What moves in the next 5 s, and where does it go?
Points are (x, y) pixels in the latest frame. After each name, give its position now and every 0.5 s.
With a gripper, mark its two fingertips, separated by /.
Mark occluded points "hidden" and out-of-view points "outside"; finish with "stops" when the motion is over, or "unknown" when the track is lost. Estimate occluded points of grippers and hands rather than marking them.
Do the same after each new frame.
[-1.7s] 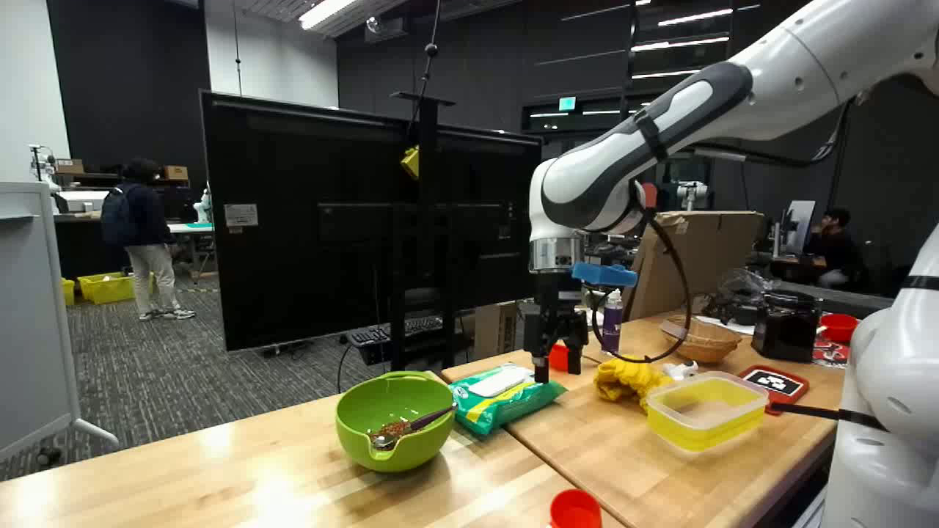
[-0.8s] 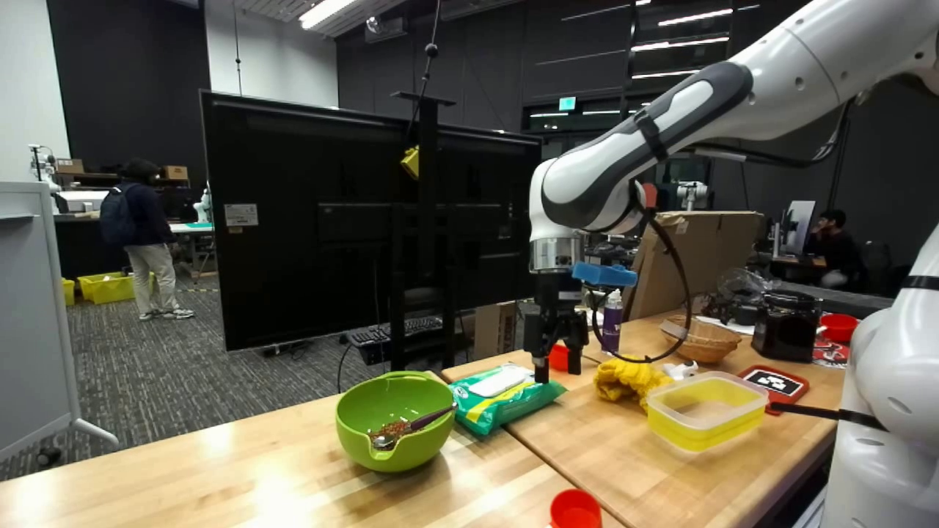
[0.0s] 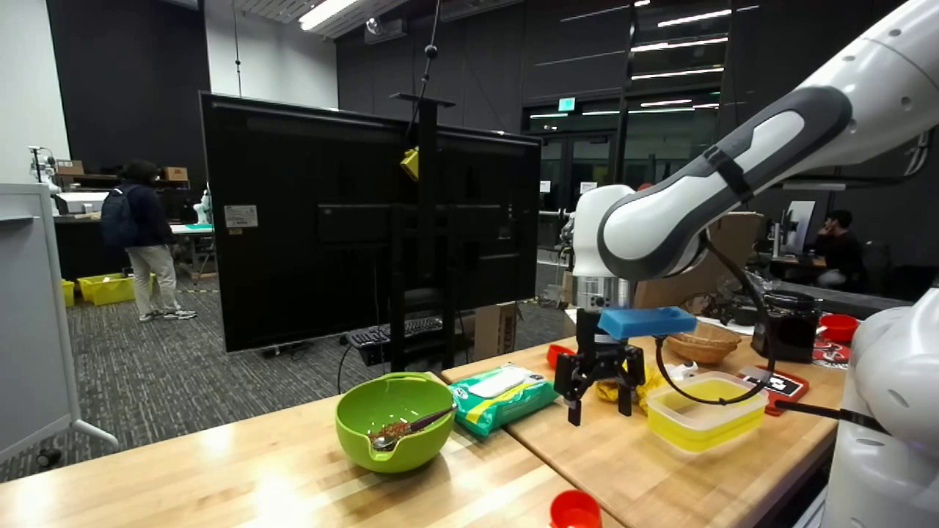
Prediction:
red plastic cup: (575, 515) (575, 515) (575, 515) (575, 515) (575, 515) (575, 515) (575, 515) (570, 519) (566, 522) (549, 521) (528, 519)
gripper: (622, 412)/(577, 421) (621, 404)/(573, 411) (622, 412)/(573, 421) (618, 430)/(569, 439) (620, 450)/(565, 454) (619, 466)/(559, 465) (601, 498)/(536, 488) (596, 523)/(528, 509) outside/(526, 515) (581, 519)/(512, 510) (553, 511)/(486, 506)

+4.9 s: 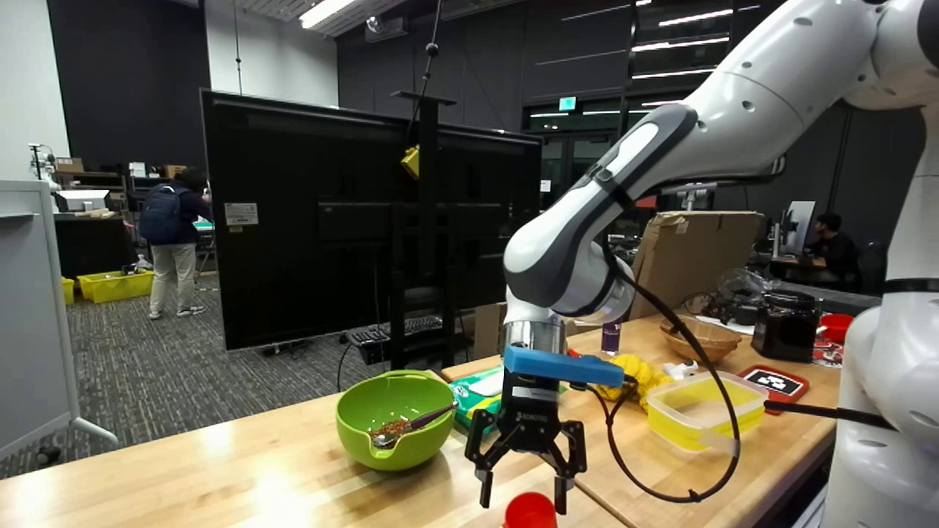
gripper: (557, 511)/(489, 506) (537, 507)/(471, 503) (555, 480)/(496, 485) (579, 378)/(539, 393) (583, 326)/(550, 335) (609, 326)/(575, 330) (617, 341)/(581, 342) (626, 360)/(589, 361) (621, 369)/(600, 370) (610, 370)/(610, 370) (618, 368)/(601, 368)

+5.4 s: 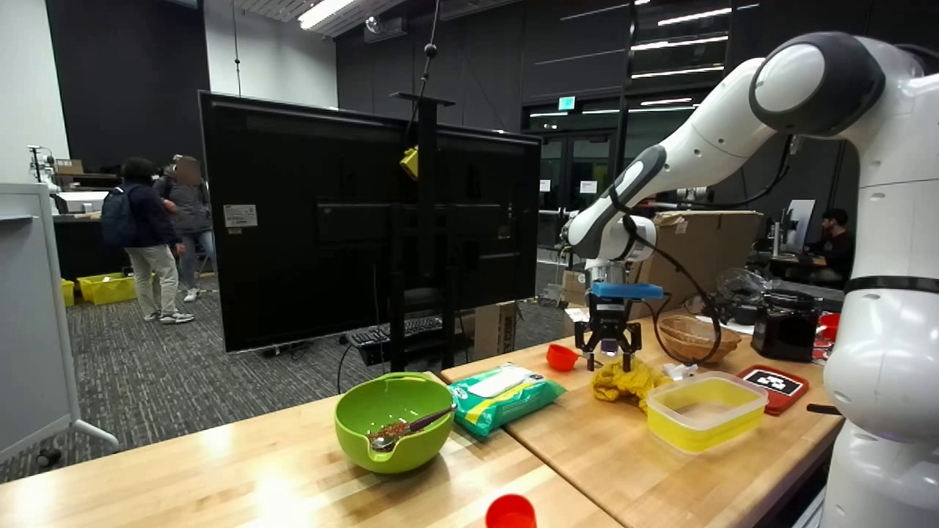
yellow knitted cloth: (631, 383) (631, 383) (631, 383) (633, 385) (633, 386) (628, 383) (616, 369) (610, 338) (605, 314) (600, 366) (595, 414)
gripper: (626, 370)/(594, 370) (632, 378)/(593, 377) (632, 381)/(593, 380) (632, 390)/(595, 389) (621, 395)/(605, 395) (612, 386)/(608, 386) (605, 346)/(602, 346) (605, 299)/(602, 300) (608, 275)/(604, 276) (598, 299)/(594, 300) (599, 368)/(593, 369)

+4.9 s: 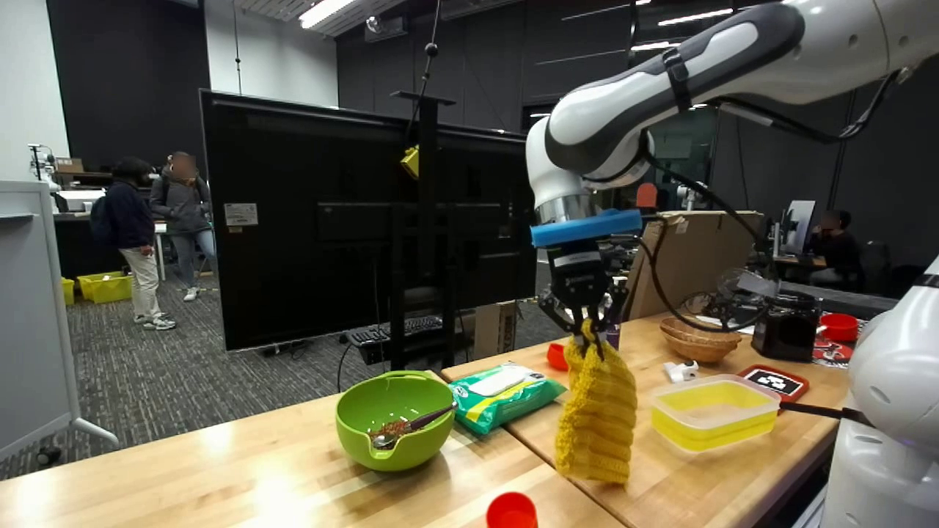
yellow knitted cloth: (596, 411) (594, 437) (593, 463) (592, 484) stops
gripper: (597, 360)/(592, 360) (611, 403)/(605, 404) (600, 422)/(593, 422) (574, 435)/(569, 435) (572, 444)/(567, 443) (562, 443)/(545, 442) (562, 428)/(518, 425) (565, 419)/(511, 416) (582, 450)/(522, 444) (584, 476)/(522, 465) (577, 497)/(514, 480)

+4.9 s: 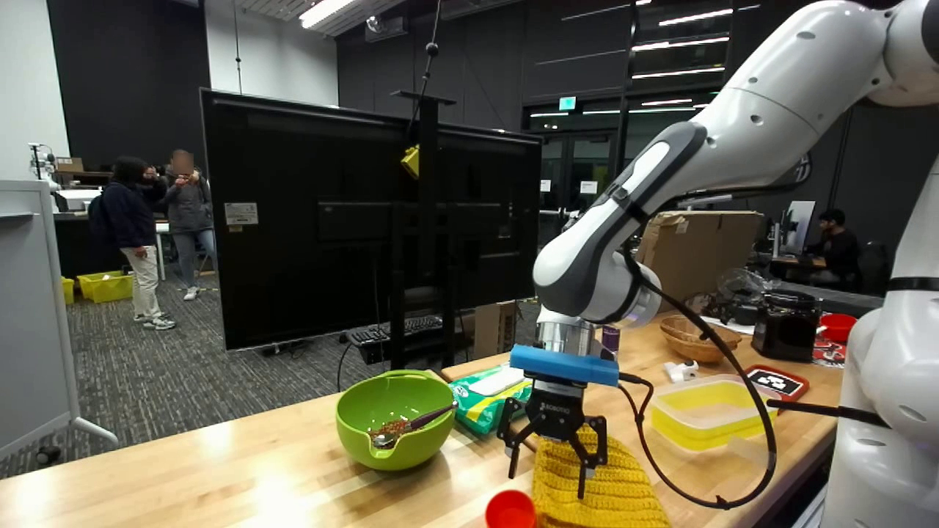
yellow knitted cloth: (593, 478) (591, 480) (591, 479) (589, 472) (576, 421) (580, 371) (595, 327) (598, 310) (600, 331) (601, 359) (580, 418)
gripper: (577, 494)/(515, 478) (565, 507)/(522, 495) (546, 500)/(540, 498) (553, 448)/(551, 448) (575, 372)/(573, 372) (596, 302)/(594, 302) (618, 258)/(616, 258) (623, 232)/(621, 231) (634, 229)/(633, 227) (622, 277)/(621, 276) (597, 343)/(596, 341)

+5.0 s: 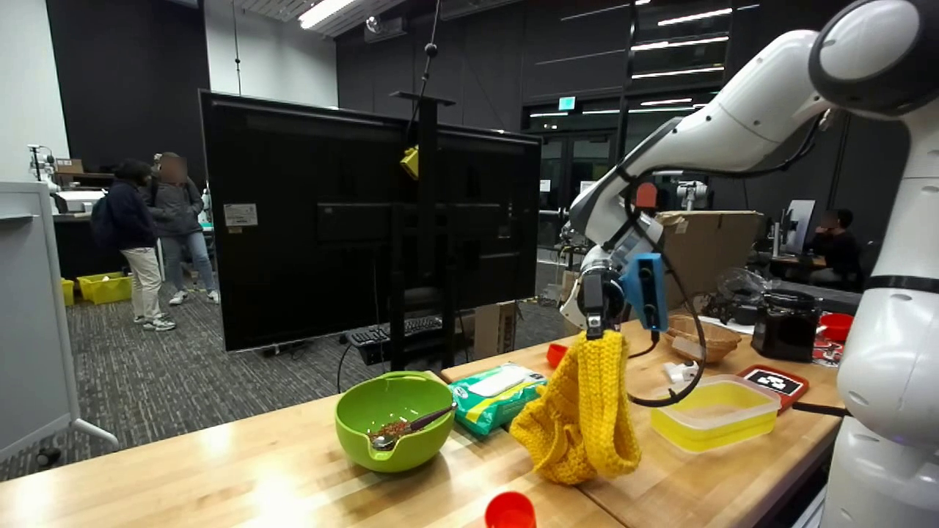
yellow knitted cloth: (580, 418) (571, 424) (572, 403) (594, 380) (606, 381) (591, 451) (575, 464) (560, 473) (557, 471) (565, 463) (568, 459)
red plastic cup: (512, 518) (512, 518) (512, 518) (512, 518) (512, 518) (512, 518) (502, 520) (492, 523) stops
gripper: (597, 343)/(596, 341) (578, 360)/(577, 358) (589, 325)/(588, 323) (627, 295)/(626, 294) (611, 318)/(609, 318) (574, 415)/(572, 415) (540, 470)/(538, 470) (506, 503)/(502, 502) (502, 504)/(472, 500) (528, 463)/(478, 469) (538, 436)/(490, 447)

